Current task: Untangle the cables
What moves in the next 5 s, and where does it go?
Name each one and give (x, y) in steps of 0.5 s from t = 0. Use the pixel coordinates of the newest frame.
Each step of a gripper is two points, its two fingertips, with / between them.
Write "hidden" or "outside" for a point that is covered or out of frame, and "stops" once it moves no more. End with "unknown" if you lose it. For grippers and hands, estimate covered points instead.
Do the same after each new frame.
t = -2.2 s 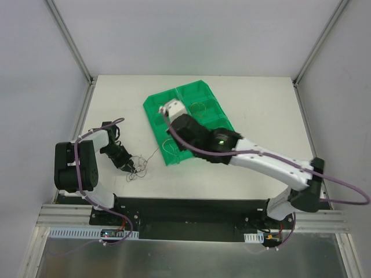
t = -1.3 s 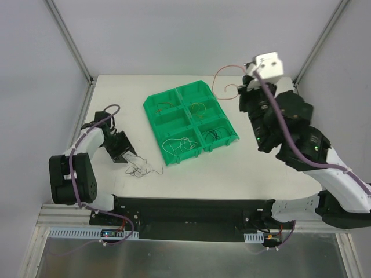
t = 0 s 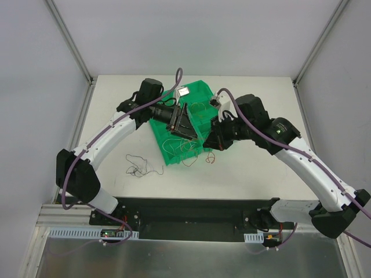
orange-red cable: (202, 156) (203, 151) (191, 121) (169, 104) (167, 105) stops
thin black cable: (141, 168) (141, 168) (141, 168) (141, 168) (141, 168) (141, 168) (141, 168) (141, 168) (154, 158) (171, 146) (191, 134)
robot's left gripper: (194, 137)/(198, 135) (200, 140)/(200, 140) (182, 113)/(183, 113) (166, 100)/(166, 99) (158, 103)/(158, 102) (152, 106)/(159, 95) (139, 155)/(148, 148) (133, 167)/(144, 162) (133, 170)/(145, 165) (138, 174)/(148, 171) (137, 172)/(147, 169)
robot's right gripper: (204, 145)/(204, 145) (204, 143)/(204, 143) (217, 138)/(234, 132) (238, 141)/(257, 137) (239, 143)/(259, 140) (230, 143)/(249, 139) (185, 155)/(199, 148) (159, 171)/(171, 168) (163, 170)/(163, 170) (181, 129)/(181, 129) (278, 71)/(278, 71)

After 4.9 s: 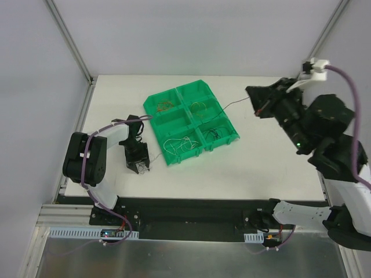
thin black cable: (183, 137) (198, 140) (207, 147) (206, 158) (206, 161) (209, 162) (209, 162) (205, 149) (200, 128) (227, 152) (223, 142)
thin white cable: (141, 167) (154, 168) (168, 168) (174, 169) (174, 170) (174, 170) (174, 170) (158, 157) (131, 136) (138, 156) (133, 145)
robot's left gripper: (138, 172)/(148, 169) (135, 173)/(145, 170) (131, 165)/(142, 161) (142, 161)/(155, 156) (154, 171)/(164, 164) (157, 171)/(168, 165) (159, 163)/(171, 164) (167, 170)/(167, 170) (121, 142)/(122, 142) (74, 143)/(76, 143) (35, 145)/(36, 144)
robot's right gripper: (248, 86)/(248, 86) (349, 54)/(349, 54) (287, 77)/(287, 77) (235, 127)/(235, 127) (238, 127)/(238, 127) (248, 129)/(248, 129) (247, 128)/(247, 128) (247, 127)/(247, 127) (311, 117)/(311, 117) (331, 127)/(331, 127) (322, 126)/(322, 126)

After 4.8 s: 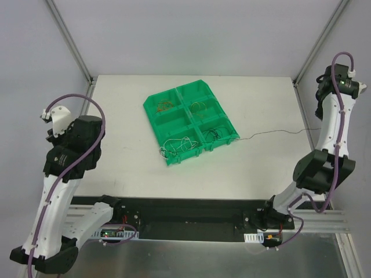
thin black cable: (226, 141) (219, 144) (148, 167) (119, 174) (125, 170) (127, 171) (135, 172) (165, 171) (204, 170) (200, 160) (198, 156)
thin white cable: (139, 148) (123, 141) (108, 140) (108, 135) (116, 127) (120, 121) (140, 126) (180, 137) (212, 134) (210, 122) (209, 114)
robot's left gripper: (52, 144)/(53, 144) (21, 133)/(22, 132) (83, 114)/(84, 114) (94, 117)/(95, 117) (96, 99)/(97, 99) (111, 95)/(112, 95) (113, 92)/(114, 92) (147, 116)/(164, 111) (185, 136)/(195, 138) (195, 142)/(201, 145) (201, 142)/(206, 144)
robot's right gripper: (331, 126)/(331, 126) (312, 129)/(312, 129) (274, 137)/(291, 142) (193, 125)/(210, 121) (147, 138)/(159, 129) (128, 138)/(141, 125) (132, 132)/(132, 132) (187, 123)/(187, 123) (214, 121)/(214, 121) (214, 105)/(214, 105) (212, 94)/(212, 94)

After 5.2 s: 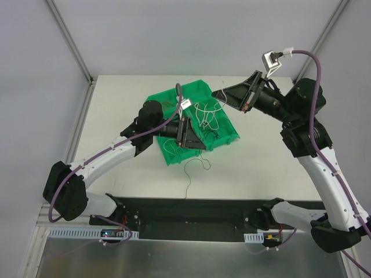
thin black cable: (198, 156) (195, 155) (172, 156) (150, 160) (144, 151) (125, 146) (126, 144) (126, 145) (127, 147) (129, 154) (131, 156)
thin white cable: (210, 112) (220, 104) (244, 97) (248, 102) (186, 125) (180, 136) (178, 144) stops
robot's left gripper: (204, 144)/(207, 146) (204, 150)/(204, 150) (155, 148)/(156, 148) (128, 153)/(129, 153) (125, 142)/(126, 142) (118, 141)/(120, 141) (123, 135)/(124, 135) (124, 144)/(125, 143) (128, 126)/(129, 125) (122, 158)/(126, 153) (114, 153)/(130, 140)
robot's right gripper: (213, 92)/(213, 92) (223, 79)/(223, 79) (285, 73)/(285, 73) (254, 82)/(254, 82) (187, 119)/(187, 119) (185, 133)/(185, 133) (187, 141)/(190, 140) (192, 135)/(204, 132) (222, 147)/(236, 145) (223, 146)/(237, 144) (226, 151)/(240, 149)

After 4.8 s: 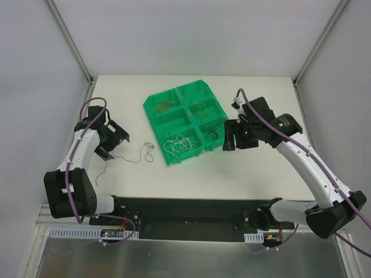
thin black cable: (131, 156) (132, 156) (135, 156) (136, 156) (138, 153) (143, 145) (148, 138) (147, 144) (147, 146) stops
robot's left gripper: (114, 157)/(128, 141) (110, 146)/(128, 136) (141, 148)/(158, 144) (134, 145)/(154, 145) (138, 154)/(152, 154) (143, 148)/(144, 148) (148, 115)/(149, 115) (141, 151)/(149, 149) (133, 148)/(152, 138) (137, 155)/(149, 137) (141, 151)/(151, 135)

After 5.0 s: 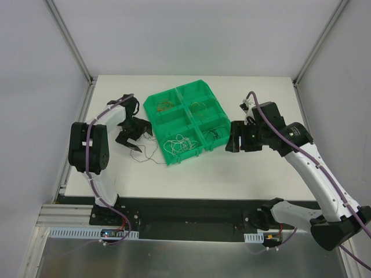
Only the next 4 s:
thin black cable: (147, 148) (146, 150) (143, 142) (142, 108) (159, 116) (173, 122) stops
robot's left gripper: (141, 152)/(152, 136) (146, 152)/(150, 145) (143, 139)/(143, 139) (142, 98)/(142, 97) (170, 107)/(170, 107) (180, 128)/(180, 128) (177, 129)/(183, 128) (171, 121)/(182, 119) (159, 100)/(172, 100)
robot's right gripper: (227, 149)/(240, 147) (227, 148)/(241, 147) (228, 148)/(241, 147) (228, 149)/(241, 148) (230, 149)/(244, 148) (231, 149)/(244, 148) (231, 149)/(245, 148) (231, 149)/(245, 148) (245, 135)/(267, 136)

